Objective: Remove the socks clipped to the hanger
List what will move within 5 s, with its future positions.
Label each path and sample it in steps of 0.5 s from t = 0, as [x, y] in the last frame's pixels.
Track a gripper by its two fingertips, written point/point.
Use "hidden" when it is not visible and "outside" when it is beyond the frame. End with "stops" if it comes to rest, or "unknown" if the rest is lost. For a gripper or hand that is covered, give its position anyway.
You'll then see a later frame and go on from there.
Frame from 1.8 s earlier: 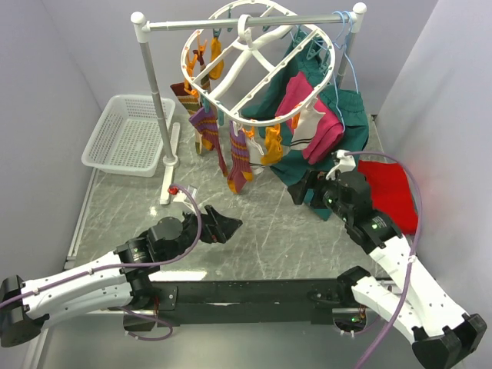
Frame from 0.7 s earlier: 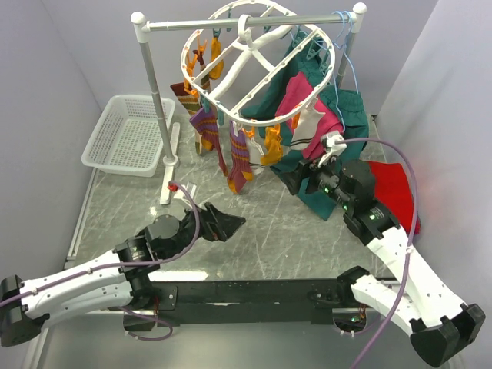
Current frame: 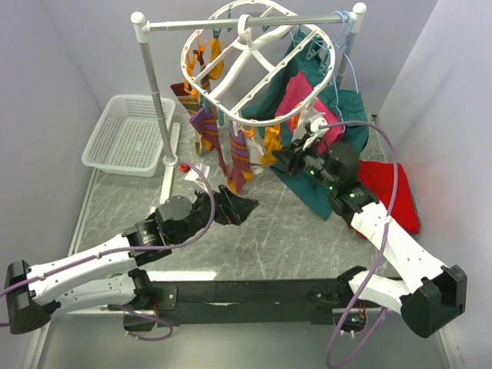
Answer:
mustard yellow sock: [271, 149] [267, 155] [265, 160] [265, 164] [266, 165] [266, 165] [263, 172] [219, 179] [162, 164] [136, 145] [138, 153]
white sock with black stripes: [255, 155] [253, 156] [248, 156] [245, 157] stops
white sock with black stripes: [306, 127] [305, 128] [300, 130] [299, 131] hidden hidden hidden hidden [296, 138] stops
purple and maroon striped sock: [239, 160] [239, 160] [234, 161] [232, 161] [231, 161] [231, 161] [232, 160] [231, 160] [230, 163] stops
robot's left gripper: [237, 197]/[257, 201] [238, 182]/[262, 186] [246, 174]/[265, 177] [265, 177]/[265, 177] [266, 179]/[266, 179] [266, 179]/[266, 179] [265, 180]/[265, 180] [226, 193]/[226, 193] [153, 172]/[153, 172] [131, 139]/[131, 139] [126, 151]/[137, 137]
robot's right gripper: [273, 151]/[277, 149] [271, 157]/[271, 157] [269, 165]/[269, 165] [267, 166]/[269, 165] [263, 140]/[279, 131] [256, 144]/[273, 136] [262, 135]/[267, 133] [260, 139]/[265, 137] stops

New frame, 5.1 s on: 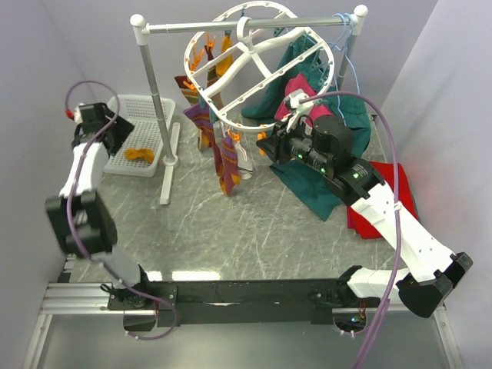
white sock with black stripes: [244, 159] [244, 159] [243, 159] [242, 158] [245, 157] [246, 156] [248, 155] [251, 157] [249, 162] [247, 167] [248, 171]
white sock with black stripes: [296, 138] [296, 138] [296, 138] [296, 138] [299, 133] [302, 132] [304, 130] [306, 128] [304, 128] stops
robot's left gripper: [121, 145]/[132, 129] [184, 166]/[193, 160] [240, 198]/[253, 199] [241, 194]/[257, 195] [231, 169]/[249, 169] [223, 181]/[239, 183] [210, 185]/[224, 187] [208, 191]/[223, 193] [218, 193]/[233, 195] [236, 189]/[251, 192] [247, 185]/[249, 186]
robot's right gripper: [258, 142]/[262, 139] [257, 142]/[262, 139] [257, 142]/[262, 140] [255, 144]/[261, 140] [253, 151]/[263, 145] [249, 172]/[266, 160] [249, 178]/[263, 168] [246, 165]/[254, 159] [248, 164]/[248, 164] [246, 169]/[246, 169] [247, 176]/[247, 176]

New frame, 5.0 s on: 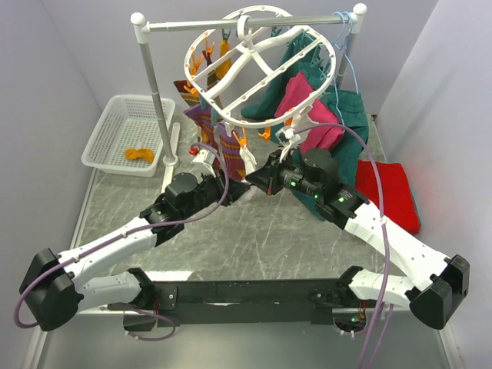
white sock with black stripes: [248, 171] [246, 170] [246, 171] [245, 174] [241, 177] [215, 197] [142, 159] [134, 145] hidden [135, 156] [135, 156]
white round clip hanger: [260, 65] [259, 65] [260, 64] [258, 63] [256, 63] stops
robot's left gripper: [248, 185]/[248, 185] [247, 184]/[247, 184] [246, 187]/[246, 187] [246, 188]/[246, 188] [244, 190]/[244, 190] [220, 196]/[220, 196] [137, 150]/[137, 150] [133, 142]/[134, 139] [121, 145]/[132, 125] [203, 197]/[215, 191] [243, 187]/[253, 185]
robot's right gripper: [247, 176]/[247, 176] [242, 165]/[253, 159] [235, 151]/[253, 143] [235, 141]/[250, 135] [238, 135]/[241, 133] [238, 137]/[240, 136] [237, 139]/[240, 138] [234, 140]/[238, 138] [233, 141]/[236, 139] [229, 146]/[238, 142] [234, 163]/[254, 154]

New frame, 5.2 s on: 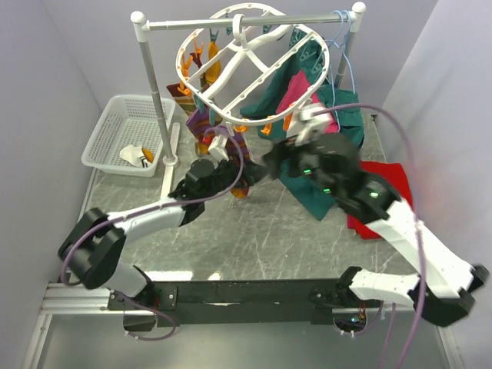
white sock with black stripes: [299, 125] [300, 124] [301, 122] [304, 123] [300, 132] [298, 141] [295, 146] [292, 146] [291, 149] [292, 151] [294, 153]
purple and maroon striped sock: [238, 161] [236, 159] [234, 156] [236, 156] [236, 157] [227, 157] [216, 154] [226, 156] [223, 155] stops
robot's left gripper: [257, 172]/[270, 169] [249, 162]/[266, 156] [233, 150]/[251, 144] [238, 164]/[252, 163] [260, 185]/[273, 190] [275, 170]/[295, 179] [288, 169]/[289, 169] [291, 176]/[291, 176] [290, 178]/[290, 178] [295, 183]/[295, 183] [298, 184]/[298, 184]
robot's right gripper: [264, 155]/[290, 147] [300, 144]/[325, 144] [292, 138]/[315, 136] [296, 127]/[304, 126] [296, 132]/[296, 132] [296, 150]/[296, 150] [292, 156]/[292, 156] [290, 141]/[306, 137] [298, 134]/[305, 127] [299, 124]/[304, 115] [298, 118]/[301, 112]

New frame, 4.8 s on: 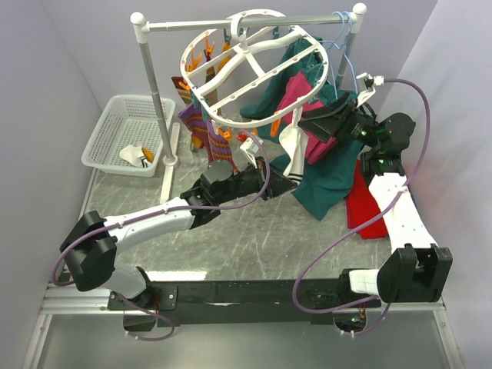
white sock with black stripes: [294, 152] [294, 153] [294, 153] [283, 192] hidden [147, 169] [134, 151] hidden [132, 148] stops
purple and maroon striped sock: [220, 155] [220, 155] [219, 155] [219, 154] [217, 156] [221, 162] [218, 156] [218, 158] [215, 150] [221, 154] [235, 163]
robot's left gripper: [297, 184]/[297, 184] [299, 185]/[299, 185] [299, 186]/[299, 186] [292, 197]/[292, 197] [208, 191]/[208, 191] [150, 155]/[150, 155] [131, 151]/[137, 135] [154, 157]/[164, 141] [202, 178]/[217, 174] [219, 158]/[237, 163] [241, 161]/[241, 162]
robot's right gripper: [299, 121]/[302, 113] [294, 116]/[296, 111] [294, 111]/[295, 108] [293, 110]/[293, 110] [291, 114]/[291, 114] [292, 116]/[292, 115] [292, 116]/[293, 116] [286, 118]/[289, 117] [288, 126]/[294, 124] [282, 153]/[290, 149] [273, 180]/[281, 174]

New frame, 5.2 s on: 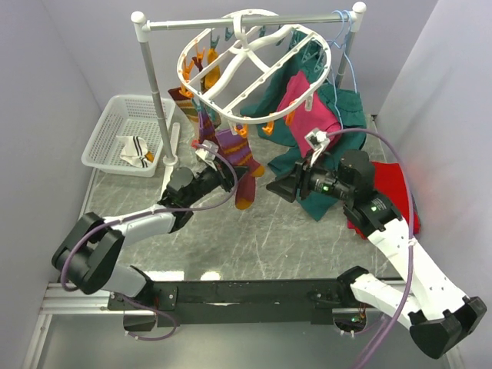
purple and maroon striped sock: [241, 166] [252, 171] [260, 180] [261, 183] [262, 185] [264, 186] [266, 185] [269, 198] [249, 205] [192, 182] [149, 158]
robot's left gripper: [248, 166]/[248, 166] [262, 179]/[262, 179] [269, 190]/[269, 190] [270, 193]/[270, 193] [271, 194]/[271, 194] [272, 195]/[272, 195] [275, 197]/[275, 197] [275, 197]/[275, 197] [267, 203]/[267, 203] [175, 163]/[175, 163] [122, 118]/[122, 118]
robot's right gripper: [267, 185]/[275, 178] [252, 181]/[265, 172] [249, 161]/[264, 153] [248, 143]/[261, 140] [247, 139]/[257, 137] [244, 141]/[258, 138] [246, 130]/[253, 129] [250, 126]/[252, 126] [253, 127]/[255, 126] [262, 129]/[265, 128] [263, 129]/[266, 128]

